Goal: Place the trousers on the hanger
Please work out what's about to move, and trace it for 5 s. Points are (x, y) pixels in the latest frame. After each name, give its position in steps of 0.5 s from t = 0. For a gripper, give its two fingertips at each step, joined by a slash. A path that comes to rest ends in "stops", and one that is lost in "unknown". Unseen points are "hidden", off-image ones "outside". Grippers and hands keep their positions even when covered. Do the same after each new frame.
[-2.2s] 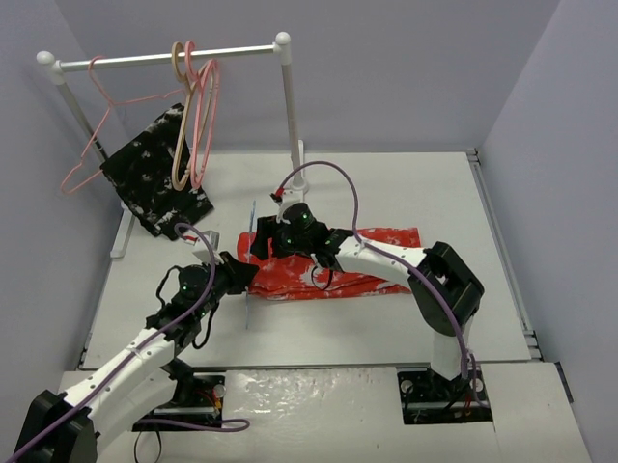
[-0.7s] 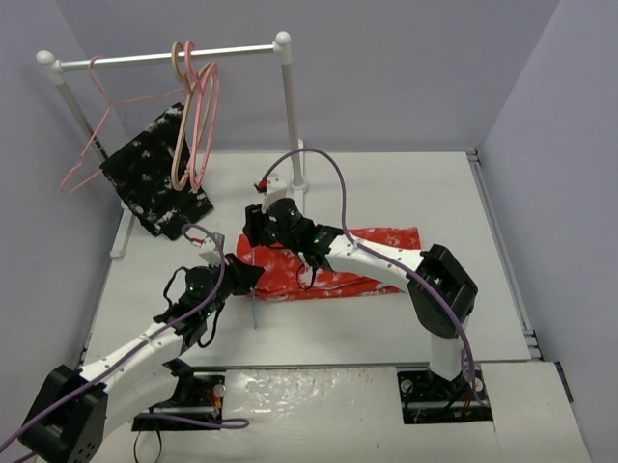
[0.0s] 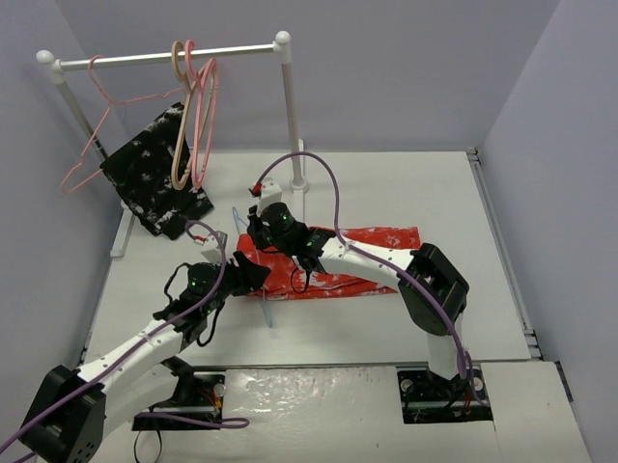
red patterned trousers: (326, 263) (326, 263) (326, 263) (326, 263) (316, 261) (306, 258) (299, 255) (299, 255) (300, 255) (301, 249) (299, 232)
light blue wire hanger: (256, 262) (257, 263) (259, 265) (261, 265) (278, 249) (289, 254) (296, 259) (294, 260) (293, 258) (300, 241) (308, 228)
robot's left gripper: (258, 270)/(268, 269) (227, 269)/(248, 260) (238, 288)/(256, 279) (256, 279)/(257, 279) (249, 242)/(250, 242) (247, 236)/(248, 236) (246, 231)/(246, 231) (250, 230)/(250, 230) (248, 239)/(249, 238) (236, 261)/(237, 261) (239, 223)/(239, 223)
robot's right gripper: (249, 229)/(249, 229) (250, 230)/(250, 230) (252, 232)/(252, 232) (255, 233)/(255, 233) (274, 215)/(275, 215) (292, 224)/(292, 224) (296, 224)/(296, 224) (289, 226)/(290, 226) (292, 224)/(292, 224) (296, 190)/(296, 190) (313, 192)/(313, 192)

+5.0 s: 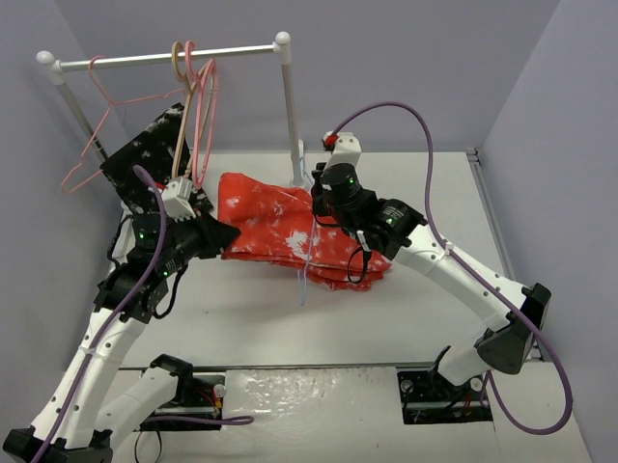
red patterned trousers: (299, 232) (297, 232) (297, 231) (297, 232) (295, 231) (289, 227) (280, 220) (284, 224) (286, 225) (299, 226) (322, 225)
light blue wire hanger: (308, 228) (306, 236) (305, 236) (305, 235) (314, 218) (311, 214) (305, 225) (313, 225) (324, 209) (326, 200) (330, 195)
robot's left gripper: (237, 230)/(238, 230) (247, 213)/(247, 213) (250, 209)/(250, 209) (252, 212)/(252, 212) (239, 229)/(240, 229) (241, 245)/(241, 244) (236, 186)/(236, 186) (241, 178)/(241, 178) (223, 212)/(224, 212) (248, 249)/(248, 249) (277, 258)/(297, 256)
robot's right gripper: (314, 189)/(314, 189) (309, 199)/(309, 199) (308, 199)/(308, 199) (309, 200)/(309, 200) (315, 181)/(315, 181) (325, 161)/(325, 161) (327, 183)/(327, 183) (324, 187)/(324, 187) (343, 167)/(343, 167) (336, 153)/(337, 153) (332, 143)/(332, 143)

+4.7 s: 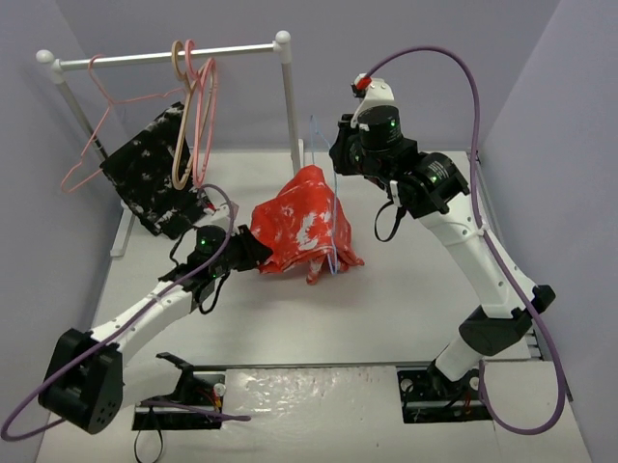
red patterned trousers: (304, 227) (330, 224) (329, 228) (312, 232) (311, 236) (309, 239) (295, 251) (278, 258) (262, 236) (254, 192) (258, 153)
light blue wire hanger: (326, 198) (332, 193) (327, 198) (322, 202) (310, 205) (299, 208) (286, 212) (273, 208) (256, 182) (240, 139) (242, 104)
robot's left gripper: (268, 251)/(270, 250) (280, 244)/(302, 241) (294, 243)/(317, 243) (246, 205)/(278, 209) (282, 213)/(307, 221) (309, 218)/(311, 219) (301, 213)/(301, 213) (281, 193)/(281, 193) (252, 177)/(252, 177) (239, 133)/(239, 133) (238, 98)/(238, 98)
robot's right gripper: (332, 150)/(332, 150) (331, 144)/(331, 144) (323, 152)/(323, 152) (321, 156)/(321, 156) (297, 165)/(297, 165) (295, 165)/(295, 165) (280, 156)/(301, 157) (300, 141)/(339, 142) (370, 151)/(411, 154) (363, 180)/(404, 183) (367, 188)/(408, 190)

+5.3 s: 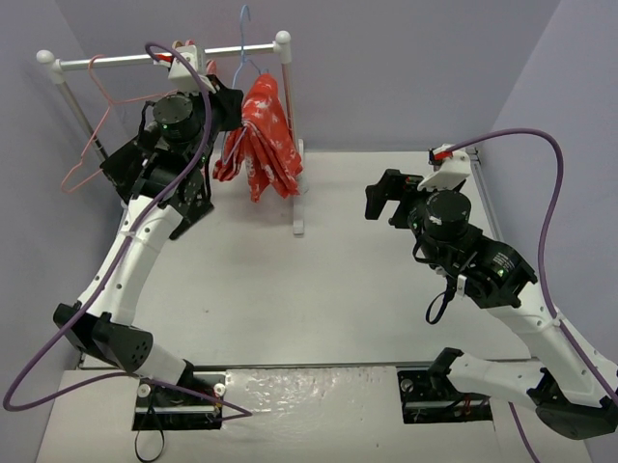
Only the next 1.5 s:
red patterned trousers: (260, 141) (255, 161) stops
light blue wire hanger: (242, 94) (242, 120) stops
robot's left gripper: (239, 90)/(239, 90) (244, 114)/(244, 114) (188, 119)/(226, 114) (120, 231)/(166, 225)
robot's right gripper: (368, 187)/(408, 190) (367, 193)/(408, 196) (372, 195)/(413, 197) (418, 202)/(462, 204)

